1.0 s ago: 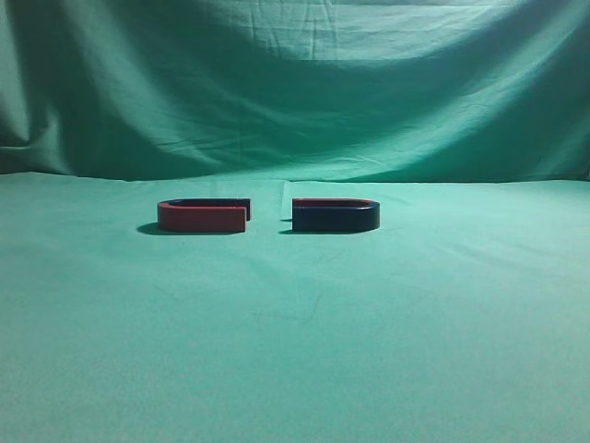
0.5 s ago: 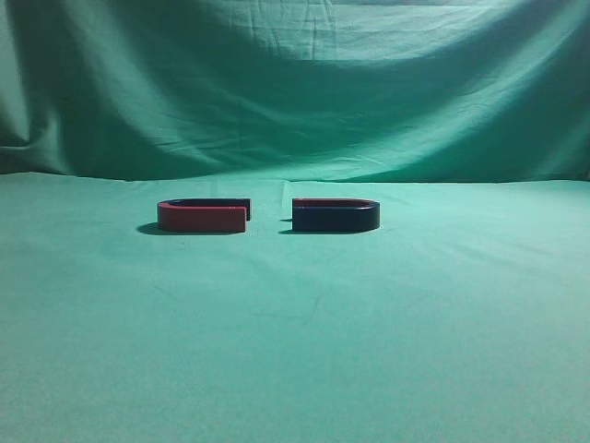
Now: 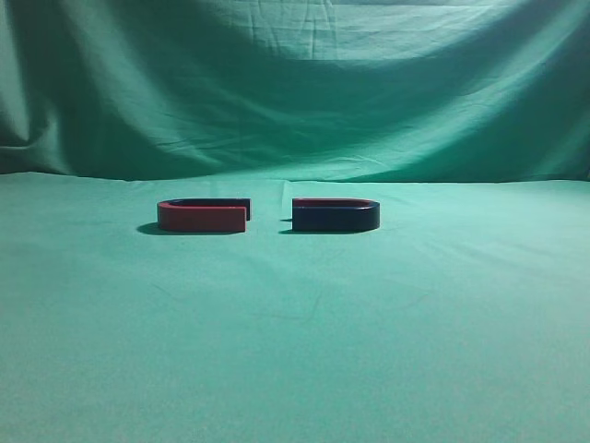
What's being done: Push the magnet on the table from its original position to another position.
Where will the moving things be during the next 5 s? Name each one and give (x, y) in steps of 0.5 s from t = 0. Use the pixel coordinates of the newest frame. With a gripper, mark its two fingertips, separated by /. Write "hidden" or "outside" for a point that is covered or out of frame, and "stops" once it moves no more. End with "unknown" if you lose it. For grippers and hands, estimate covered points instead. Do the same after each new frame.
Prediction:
horseshoe magnet with dark blue front: (336, 215) (336, 215) (336, 215) (336, 215) (336, 215) (336, 214) (327, 214) (313, 215) (300, 215) stops
robot's right gripper: outside outside outside outside (438, 107)/(438, 107) (397, 191)/(397, 191) (382, 210)/(382, 210) (351, 200)/(351, 200) (349, 146)/(349, 146) outside outside

